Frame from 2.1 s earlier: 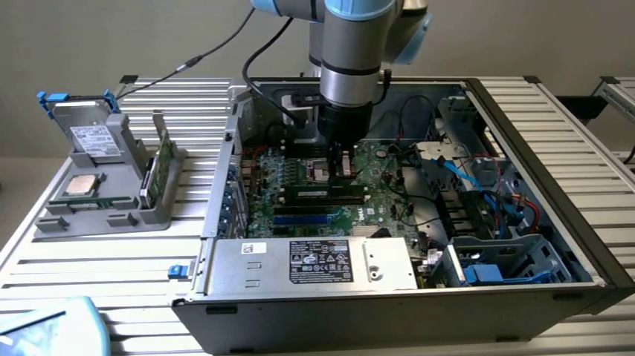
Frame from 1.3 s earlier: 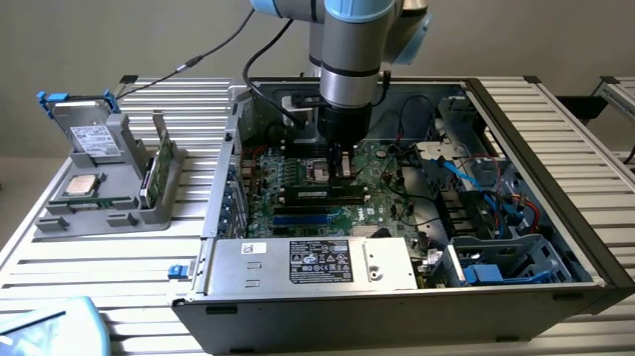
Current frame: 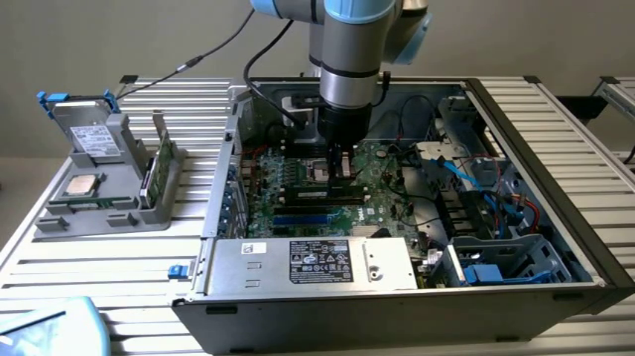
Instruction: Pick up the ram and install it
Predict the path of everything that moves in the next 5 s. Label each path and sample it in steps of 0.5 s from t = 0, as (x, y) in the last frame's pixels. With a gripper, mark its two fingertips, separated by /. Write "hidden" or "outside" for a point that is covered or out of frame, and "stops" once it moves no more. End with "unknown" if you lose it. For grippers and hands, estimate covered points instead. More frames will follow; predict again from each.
gripper: (333, 192)/(334, 194) (333, 192)/(334, 194) (333, 193)/(334, 194) (333, 193)/(334, 195) (333, 190)/(334, 197) (332, 186)/(335, 200) (332, 181)/(336, 198) (331, 177)/(335, 194) (332, 181)/(334, 191) stops

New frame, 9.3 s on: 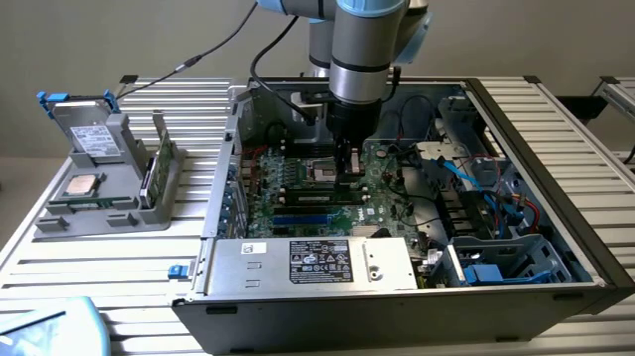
gripper: (341, 191)/(341, 191) (341, 188)/(341, 188) (335, 186)/(335, 186) (324, 186)/(324, 186) (317, 186)/(317, 186) (317, 187)/(317, 187) (317, 189)/(317, 189) (317, 191)/(317, 191) (316, 189)/(316, 189) (317, 184)/(317, 185) (320, 181)/(320, 181)

